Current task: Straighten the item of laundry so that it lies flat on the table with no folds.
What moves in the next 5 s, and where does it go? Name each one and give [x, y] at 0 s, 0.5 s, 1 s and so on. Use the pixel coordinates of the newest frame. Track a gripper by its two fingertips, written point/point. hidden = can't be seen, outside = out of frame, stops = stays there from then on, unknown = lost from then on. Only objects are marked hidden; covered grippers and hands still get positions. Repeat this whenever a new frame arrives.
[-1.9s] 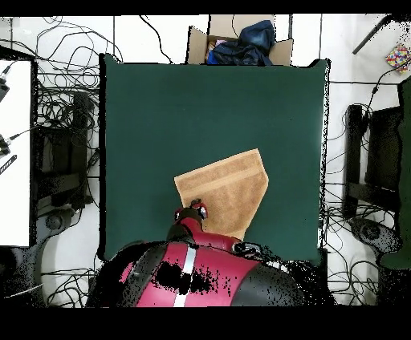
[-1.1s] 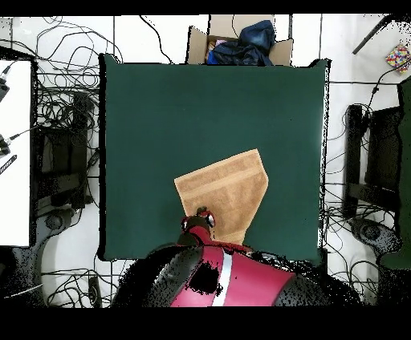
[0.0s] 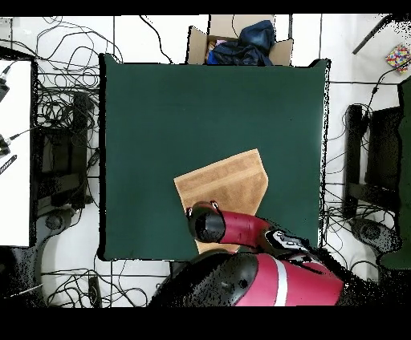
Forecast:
tan towel: [222, 200] [222, 200] [222, 199] [222, 199] [222, 199] [221, 198] [220, 196] [217, 188] [213, 176] [210, 170] [208, 167]
gripper: [200, 207]/[200, 207] [200, 207]/[200, 207] [199, 206]/[199, 206] [199, 206]/[199, 206] [199, 206]/[199, 206] [199, 205]/[199, 205] [197, 202]/[197, 202] [192, 187]/[192, 187] [185, 162]/[185, 162] [183, 155]/[183, 155] [182, 152]/[182, 152]

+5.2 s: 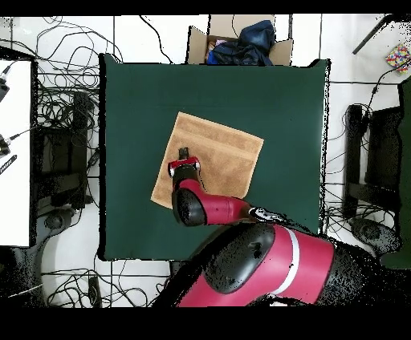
tan towel: [207, 166] [206, 163] [205, 161] [204, 159] [201, 154] [199, 151] stops
gripper: [181, 150]/[181, 150] [180, 146]/[180, 146] [179, 142]/[179, 142] [179, 140]/[179, 140] [178, 132]/[178, 132] [177, 128]/[177, 128] [177, 126]/[177, 126] [177, 126]/[177, 126] [187, 151]/[187, 151] [202, 177]/[202, 177] [202, 191]/[202, 191]

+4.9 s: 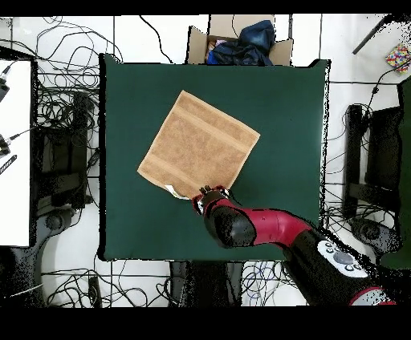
gripper: [202, 189]/[202, 189] [200, 216]/[200, 216] [203, 230]/[203, 230] [205, 224]/[205, 224] [213, 226]/[213, 226] [227, 231]/[227, 231] [241, 229]/[241, 229] [261, 233]/[261, 233] [256, 222]/[256, 222] [244, 215]/[244, 215] [240, 214]/[240, 214]

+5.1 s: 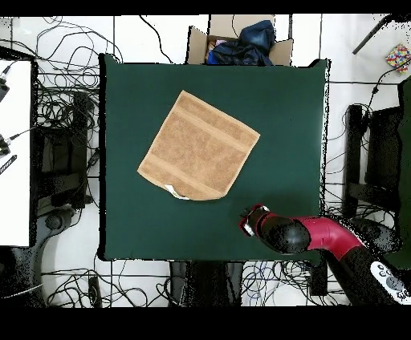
gripper: [240, 214]/[240, 214] [239, 211]/[239, 211] [235, 208]/[235, 208] [231, 207]/[231, 207] [234, 204]/[234, 204] [237, 199]/[237, 199] [236, 194]/[236, 194] [229, 191]/[229, 191] [226, 191]/[226, 191] stops

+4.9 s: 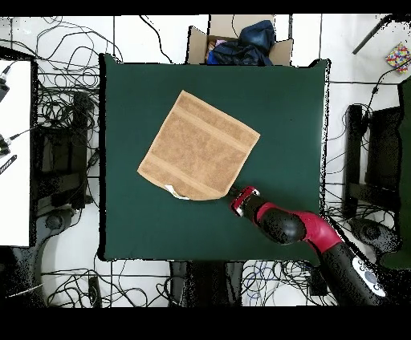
gripper: [226, 190]/[226, 190] [225, 190]/[225, 190] [225, 190]/[225, 190] [223, 189]/[223, 189] [216, 188]/[216, 188] [210, 191]/[210, 191] [198, 193]/[198, 193] [192, 195]/[192, 195] [186, 196]/[186, 196] stops

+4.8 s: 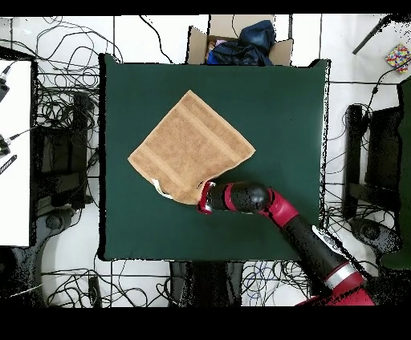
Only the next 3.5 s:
gripper: [185, 199]/[185, 199] [187, 199]/[187, 199] [190, 200]/[190, 200] [181, 203]/[181, 203] [167, 215]/[167, 215] [160, 220]/[160, 220] [160, 228]/[160, 228] [164, 231]/[164, 231]

